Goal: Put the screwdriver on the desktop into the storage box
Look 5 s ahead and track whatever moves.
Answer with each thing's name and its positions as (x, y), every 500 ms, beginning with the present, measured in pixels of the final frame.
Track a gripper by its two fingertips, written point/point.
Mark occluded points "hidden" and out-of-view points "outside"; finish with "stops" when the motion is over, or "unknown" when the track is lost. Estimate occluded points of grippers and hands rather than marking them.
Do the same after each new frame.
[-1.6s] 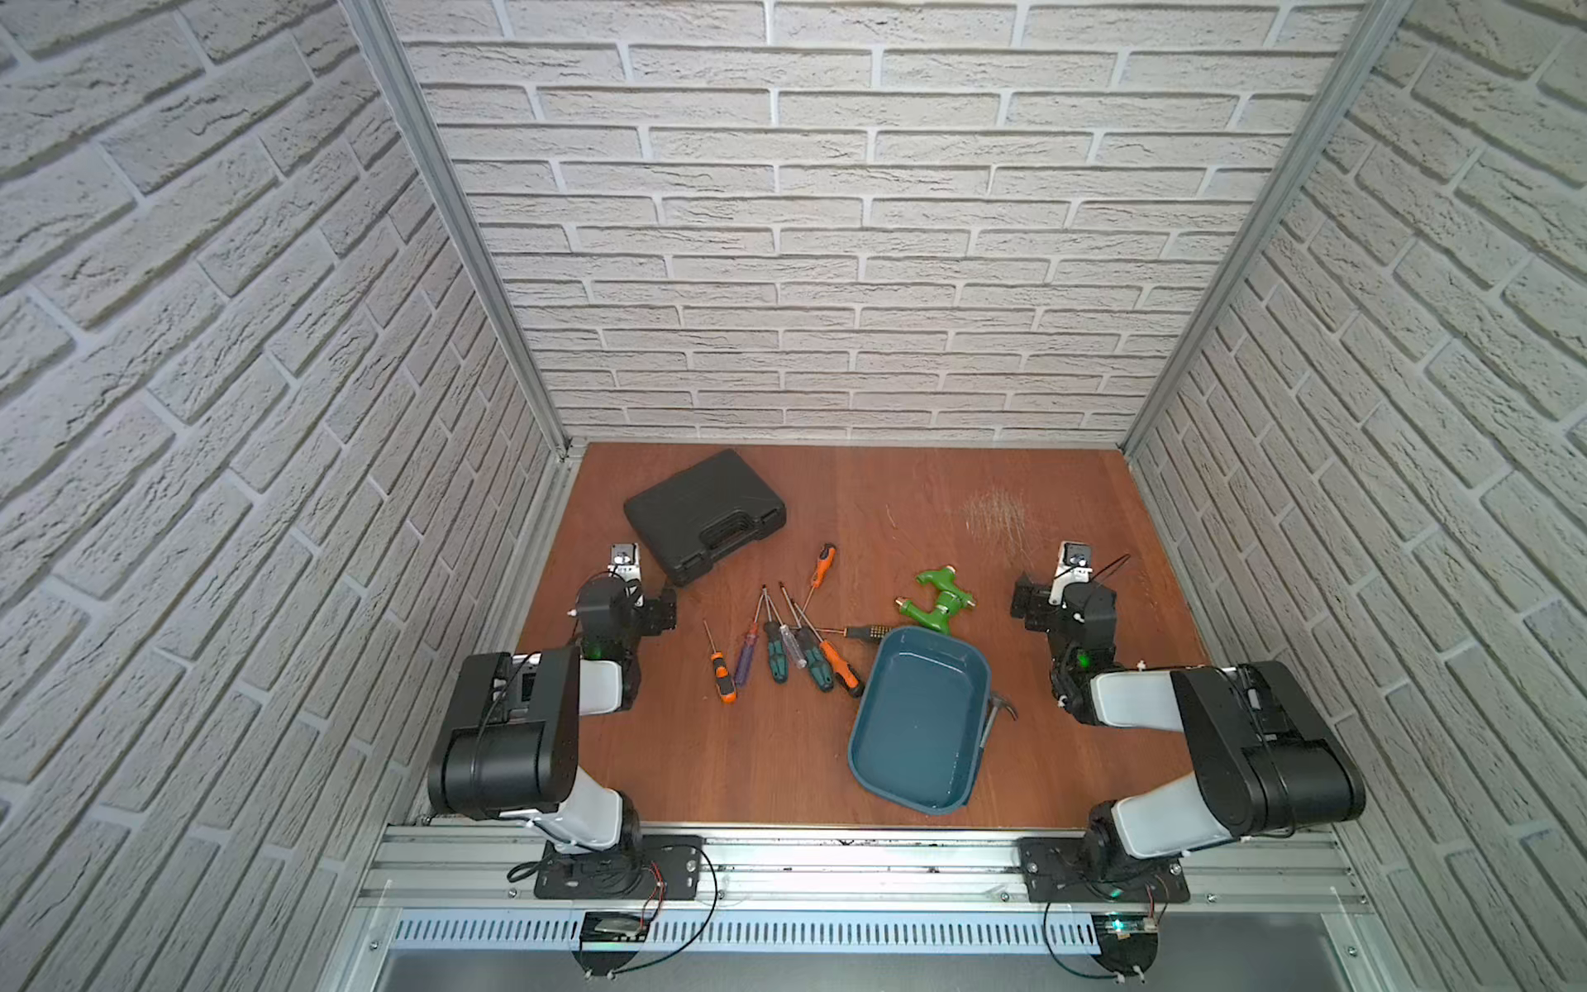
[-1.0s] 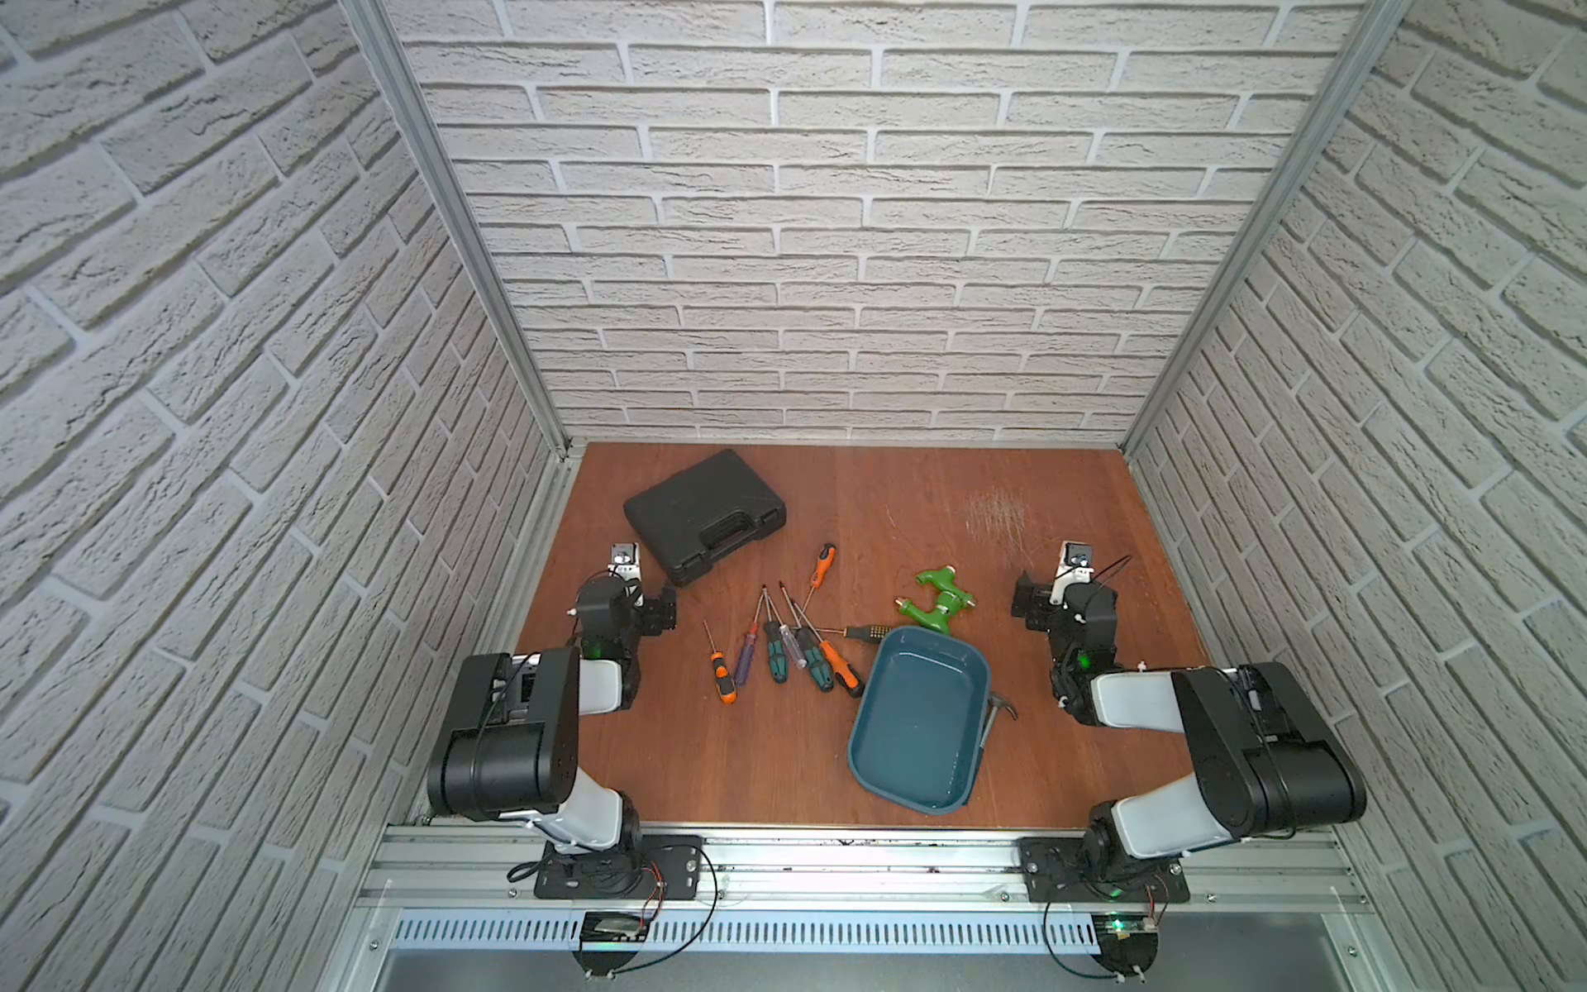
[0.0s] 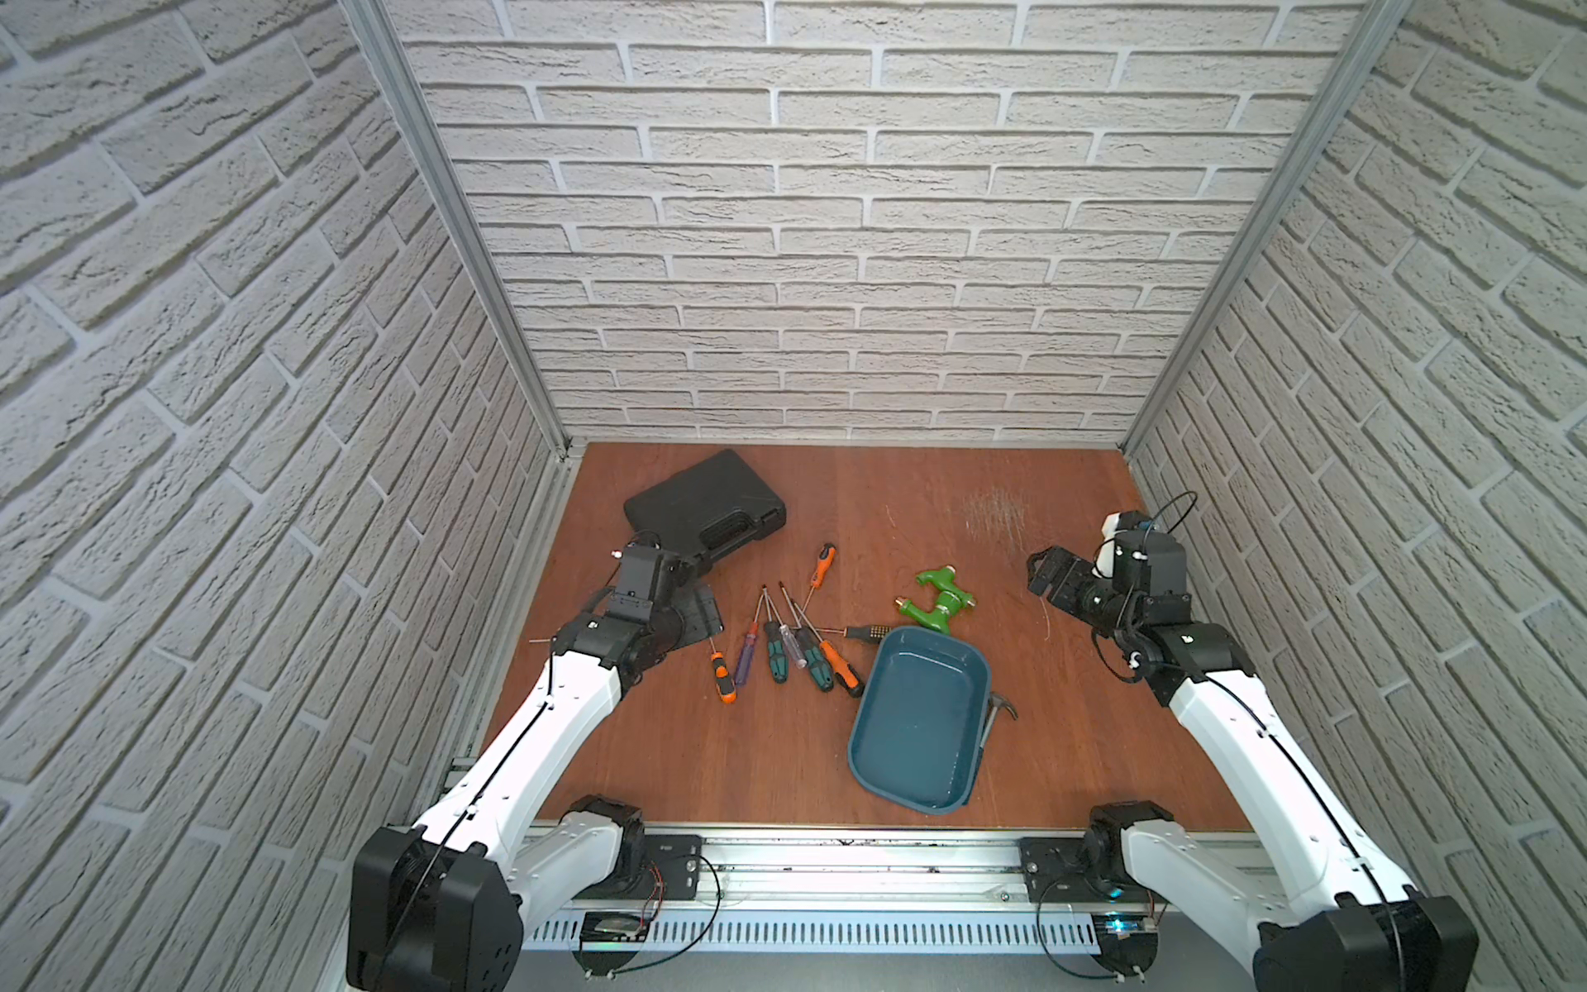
short orange-black screwdriver: (719, 667) (719, 667) (719, 667) (717, 667) (762, 660) (857, 670) (891, 706) stops
robot's left gripper: (660, 628)/(713, 608) (694, 678)/(732, 662) (711, 674)/(730, 667) (716, 674)/(727, 670) (740, 622)/(752, 621) (887, 667)/(899, 673) (892, 708)/(903, 715) (887, 706)/(911, 720) (822, 614)/(847, 614) (758, 618)/(779, 612) (743, 632)/(760, 625)
robot's right gripper: (1028, 561)/(1077, 588) (1003, 620)/(1052, 649) (1003, 621)/(1053, 650) (1003, 622)/(1053, 651) (1001, 625)/(1052, 654) (1023, 633)/(1075, 671) (1048, 664)/(1098, 709) (1042, 665)/(1091, 705) (961, 716)/(1008, 729) (960, 723)/(979, 728) (973, 703)/(984, 705)

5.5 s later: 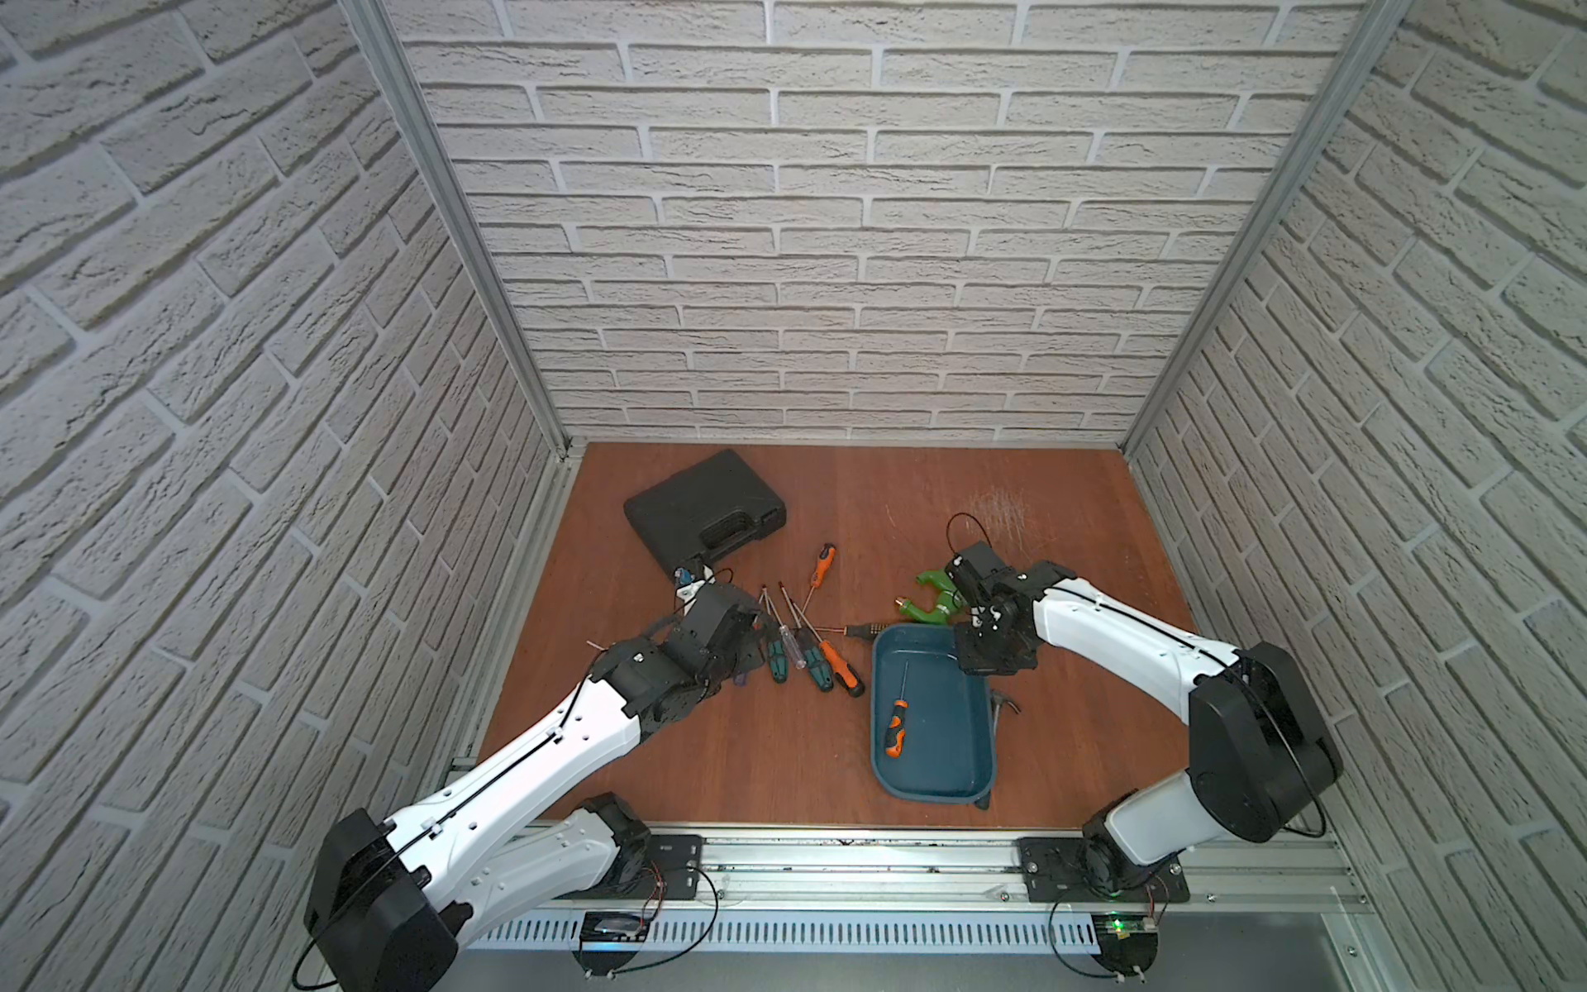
large orange screwdriver: (833, 655) (833, 655) (833, 655) (833, 655) (833, 655) (833, 655) (836, 655) (840, 651) (879, 642) (937, 720) (932, 727)
robot's left gripper: (731, 641)/(748, 635) (724, 653)/(741, 646) (719, 652)/(735, 644) (694, 663)/(710, 653) (692, 673)/(708, 662) (696, 674)/(713, 663) (697, 673)/(713, 662) (697, 673)/(713, 662) stops
robot's right gripper: (976, 667)/(985, 667) (976, 650)/(981, 650) (974, 640)/(1009, 638) (845, 647)/(867, 636) (829, 662)/(844, 652) (831, 668)/(851, 656) (833, 675)/(849, 665) (833, 671)/(850, 662) (879, 651)/(899, 646) (929, 730)/(950, 732) (921, 732)/(946, 733)

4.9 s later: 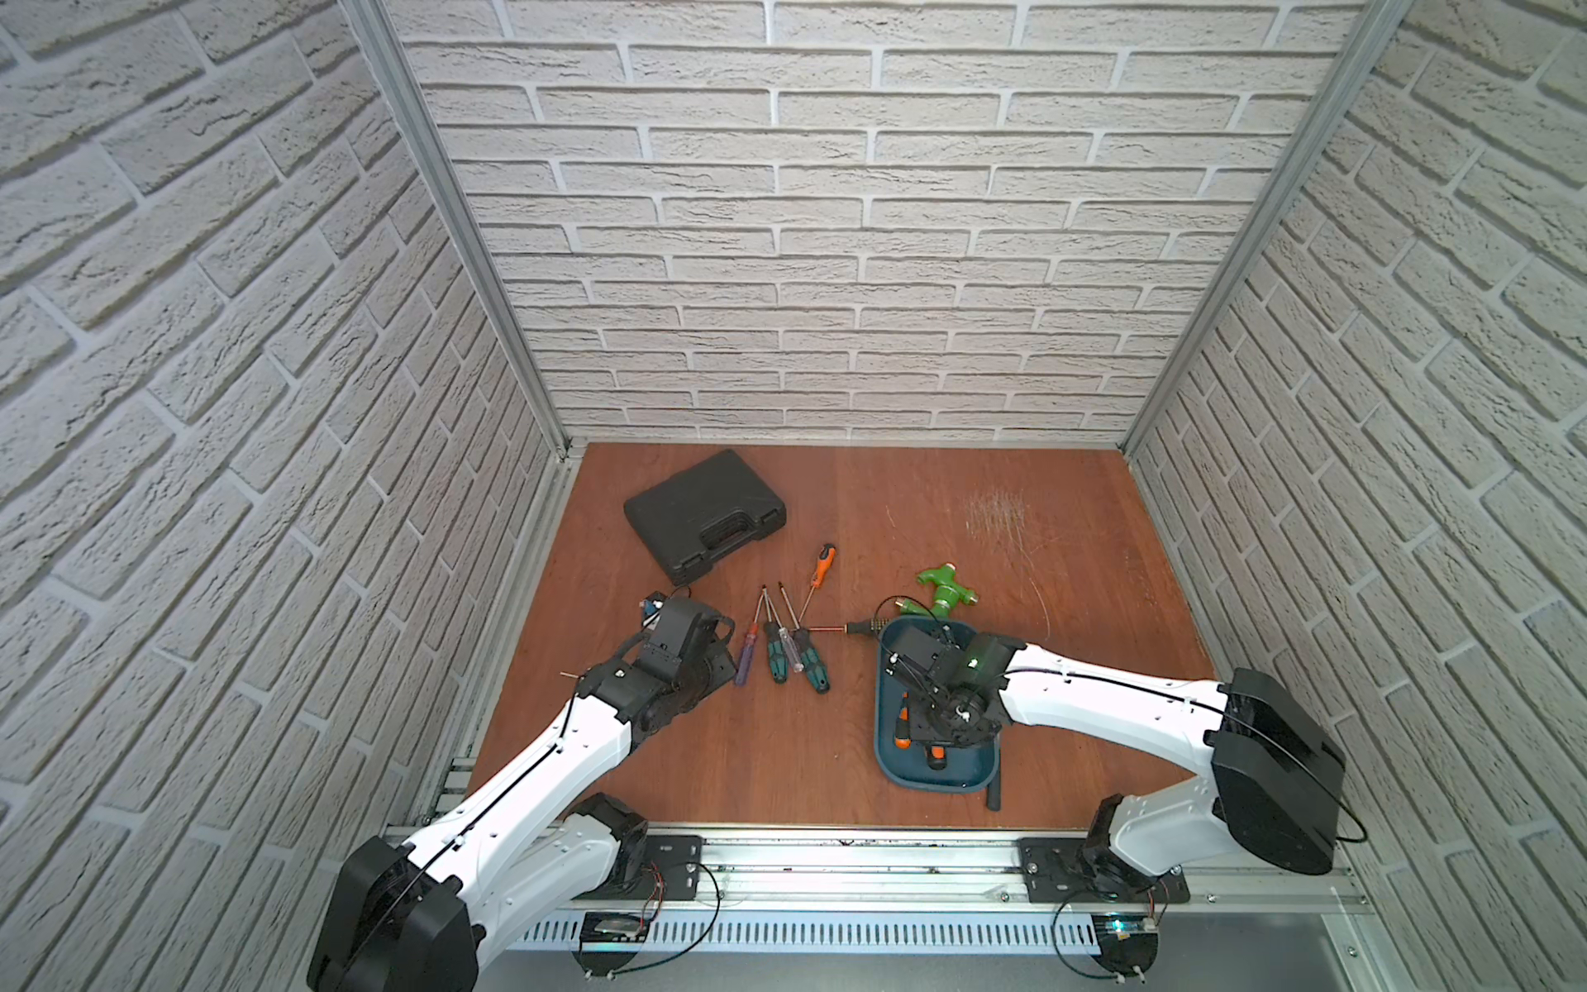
blue and red screwdriver: (746, 645) (746, 645) (746, 645) (746, 645) (746, 644) (750, 637) (885, 665) (952, 699) (950, 717) stops
robot's left gripper: (710, 668)/(725, 657) (709, 673)/(728, 661) (737, 657)/(765, 652) (736, 661)/(760, 660) (739, 662)/(750, 662) (742, 648)/(754, 648) (875, 649)/(887, 652) (945, 703)/(958, 705) (953, 722)/(966, 722) (947, 729)/(972, 727) (922, 653)/(954, 651)
robot's right gripper: (922, 731)/(943, 733) (906, 707)/(943, 704) (896, 686)/(930, 681) (907, 693)/(939, 688) (909, 692)/(940, 689) (917, 688)/(949, 686) (1001, 650)/(1033, 662) (1038, 686)/(1072, 697) (1039, 696)/(1074, 704) (1052, 699)/(1091, 706) (1018, 666)/(1050, 666)

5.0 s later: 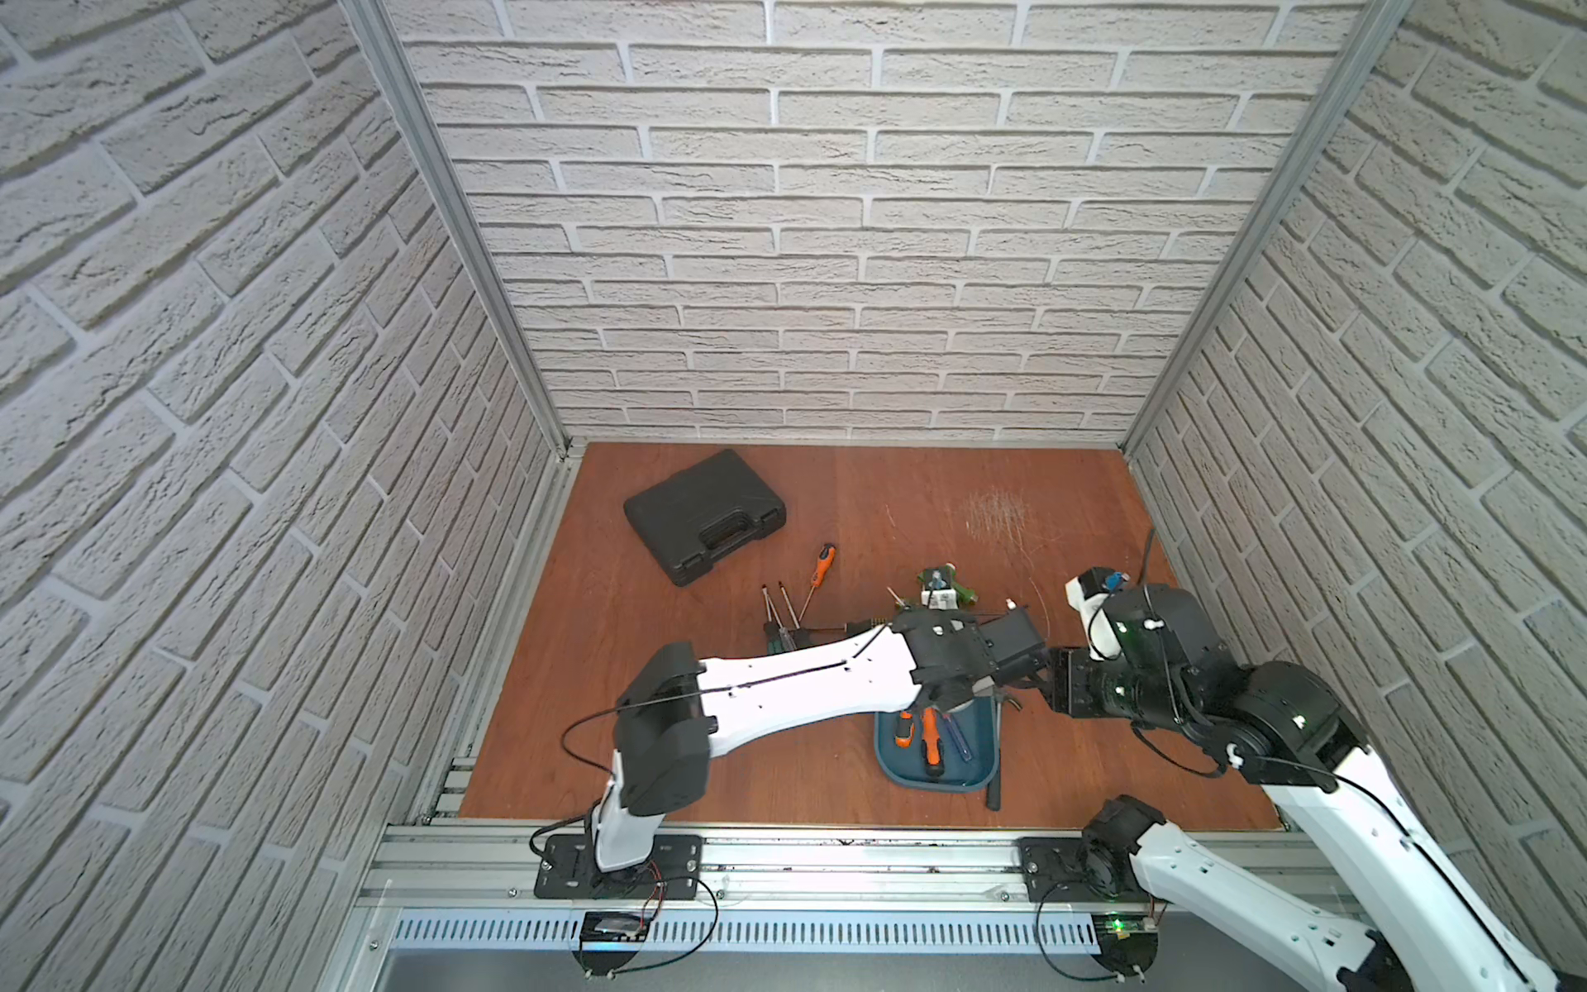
long green-black screwdriver: (808, 647) (808, 647) (811, 647) (813, 647) (813, 647) (823, 651) (898, 682) (937, 710) stops
robot's left gripper: (928, 662)/(960, 660) (712, 633)/(738, 623) (695, 680)/(719, 672) (709, 674)/(733, 667) (684, 673)/(705, 664) (686, 677)/(707, 668) (691, 679)/(712, 670) (700, 680)/(721, 671) (707, 682)/(728, 673) (714, 680)/(744, 670) (752, 647)/(784, 640)
robot's right gripper: (1026, 670)/(1058, 670) (843, 659)/(870, 649) (786, 656)/(814, 645) (806, 660)/(826, 653) (806, 660)/(825, 654) (806, 659)/(823, 654) (846, 651)/(865, 647) (927, 698)/(947, 696) (937, 717)/(957, 715) (931, 707)/(968, 704) (916, 696)/(953, 694)

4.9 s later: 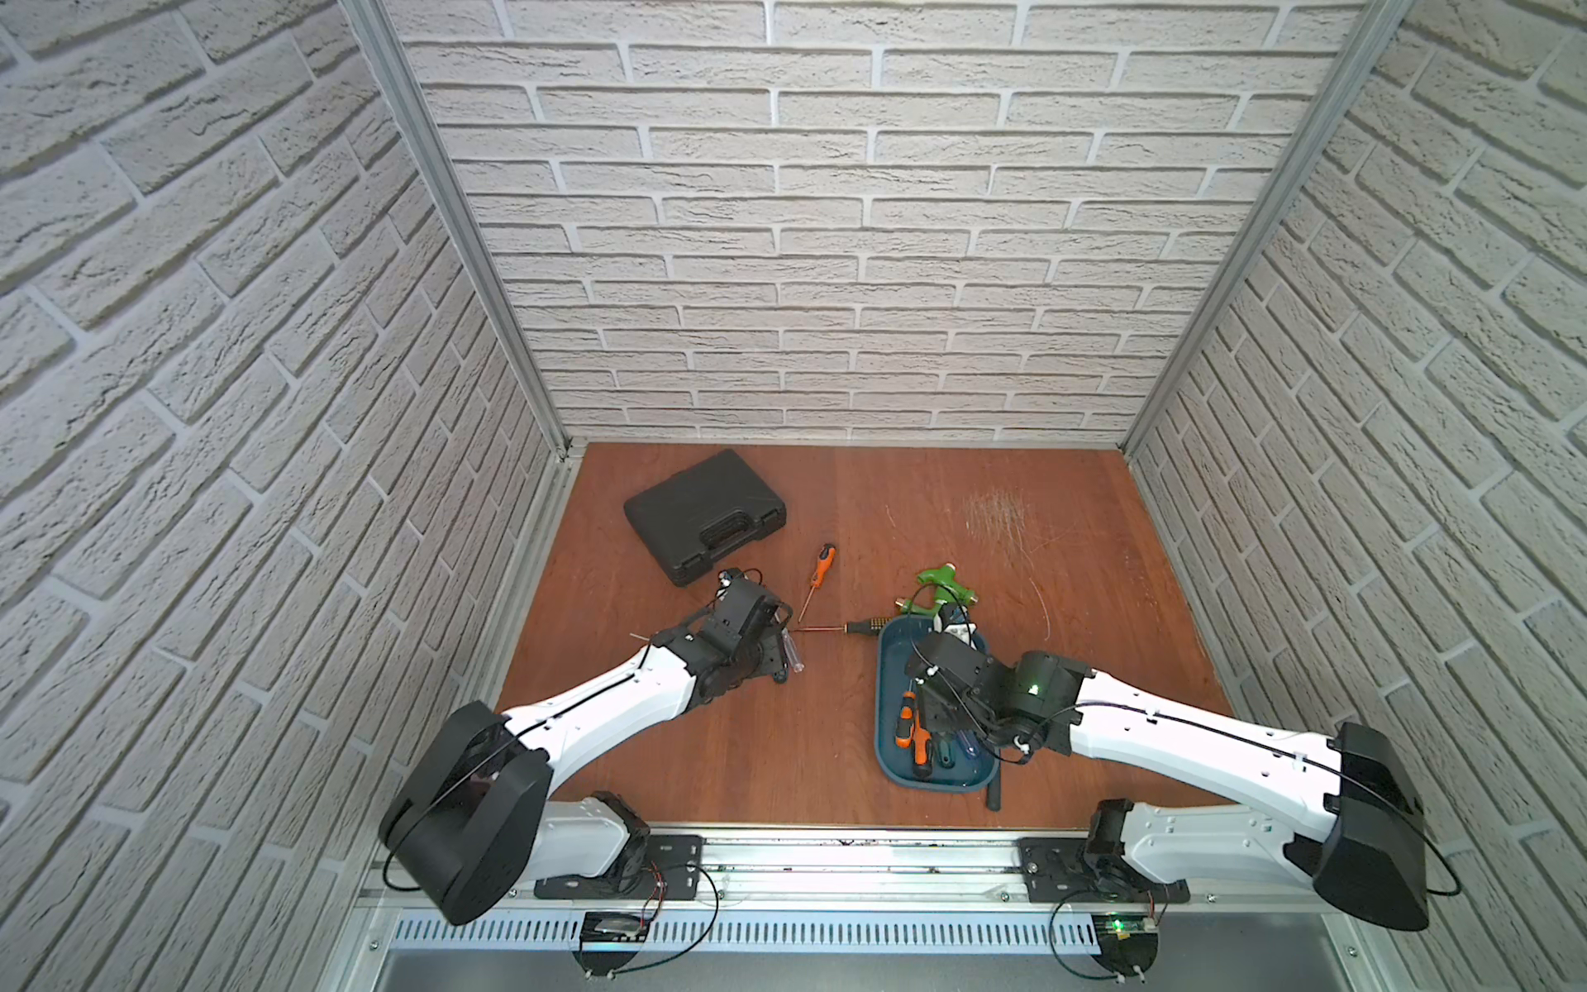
green-black screwdriver: (774, 642) (774, 642) (770, 644) hidden hidden hidden hidden hidden (890, 724) stops
robot's left gripper: (747, 652)/(780, 644) (759, 652)/(783, 646) (763, 653)/(779, 649) (792, 641)/(811, 642) (897, 699)/(917, 704) (894, 713)/(918, 720) (865, 676)/(904, 682) (692, 667)/(725, 657) (621, 715)/(650, 696) stops
robot's right gripper: (917, 695)/(954, 693) (921, 701)/(957, 700) (922, 703)/(959, 701) (945, 695)/(984, 696) (1014, 684)/(1053, 693) (1010, 696)/(1049, 704) (970, 701)/(1008, 703) (837, 679)/(872, 671) (755, 664)/(782, 653) stops

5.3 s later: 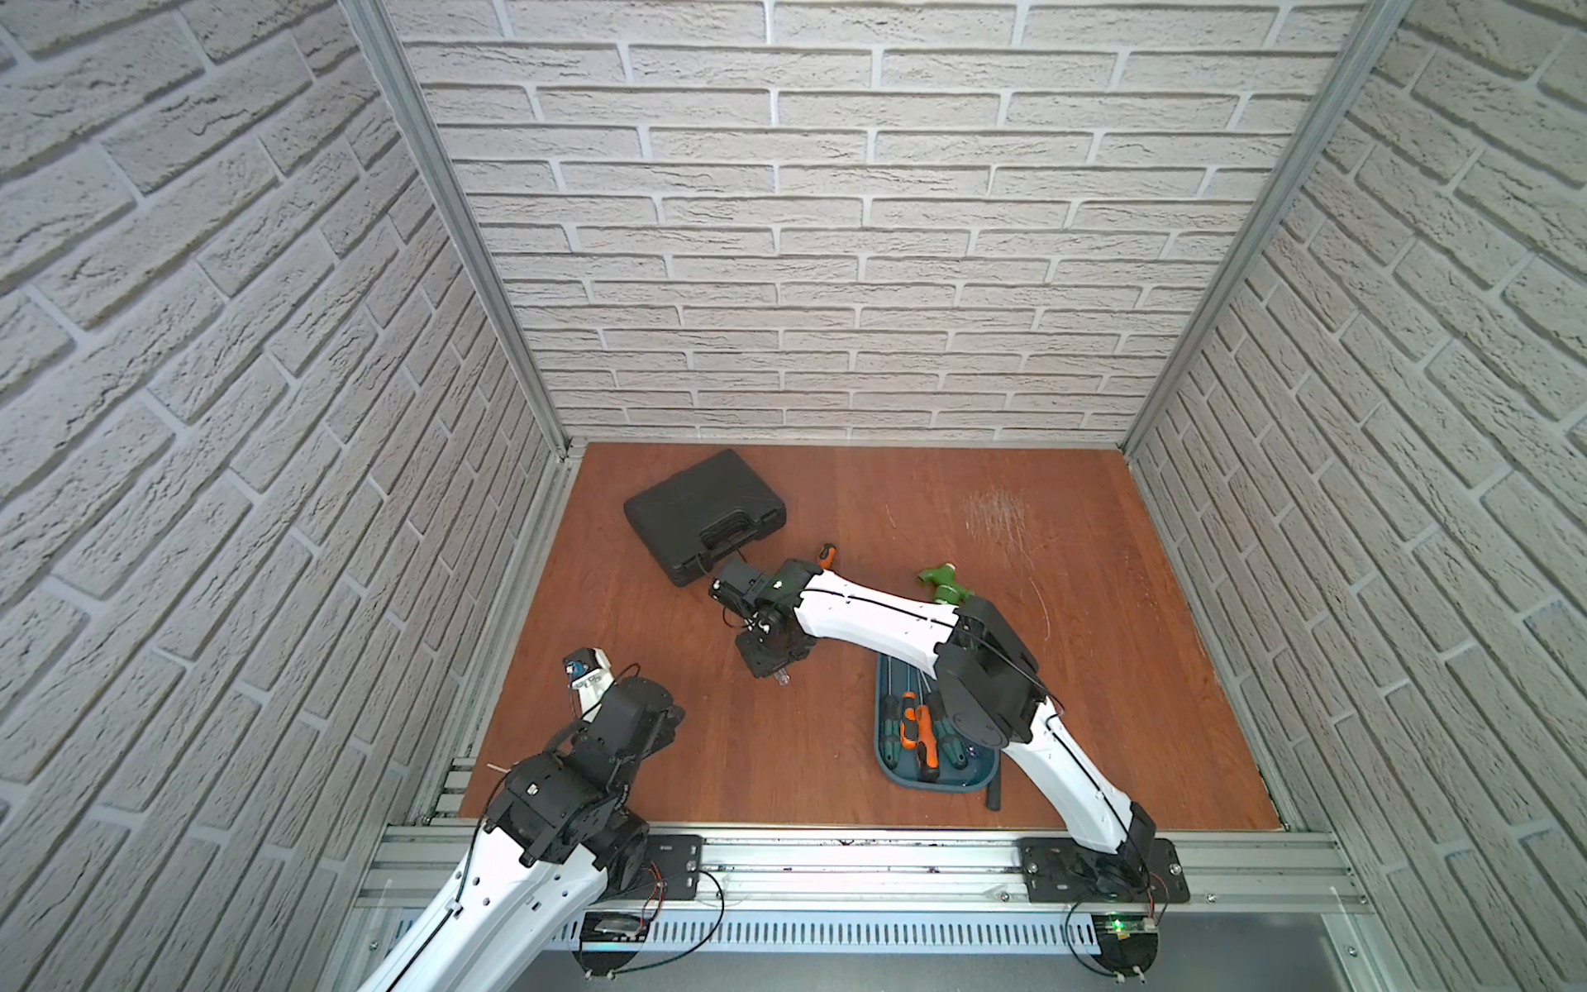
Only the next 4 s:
clear-handled screwdriver: (769, 650) (822, 671) (875, 692) (917, 710) stops
slim orange screwdriver: (818, 575) (818, 575) (818, 575) (818, 575) (818, 575) (818, 575) (812, 575) (801, 573) (789, 678)
robot's left gripper: (626, 716)/(656, 698) (638, 710)/(667, 693) (655, 706)/(680, 691) (687, 669)/(721, 660) (795, 565)/(834, 574) (813, 551)/(840, 559) (817, 557)/(833, 562) (816, 553)/(829, 560) (821, 637)/(832, 650)
robot's right gripper: (764, 663)/(774, 657) (882, 667)/(894, 664) (910, 721)/(922, 720) (897, 700)/(929, 697) (926, 672)/(960, 670) (934, 684)/(968, 683) (935, 687)/(968, 687) (945, 681)/(978, 682) (959, 688)/(991, 689)

